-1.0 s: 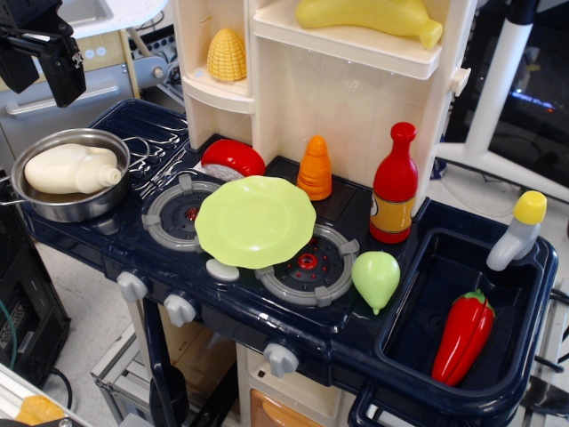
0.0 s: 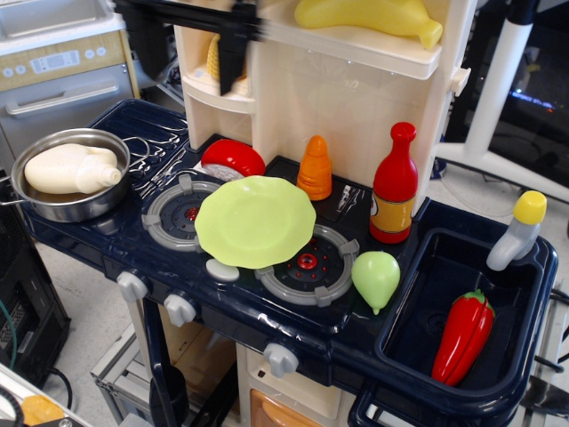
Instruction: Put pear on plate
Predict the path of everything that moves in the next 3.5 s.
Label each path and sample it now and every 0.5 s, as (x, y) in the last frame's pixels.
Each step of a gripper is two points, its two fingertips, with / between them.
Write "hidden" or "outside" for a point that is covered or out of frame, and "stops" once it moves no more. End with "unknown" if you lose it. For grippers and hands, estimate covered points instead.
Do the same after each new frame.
light green toy pear: (376, 279) (376, 279) (376, 279) (378, 280) (385, 281) (337, 256) (231, 186) (248, 191)
black robot gripper: (153, 77)/(224, 93) (284, 145)/(369, 157) (331, 222)/(408, 229) (344, 269)/(416, 275) (354, 295)/(418, 295) (305, 269)/(366, 274) (201, 199)/(259, 209) (220, 206)/(273, 213)

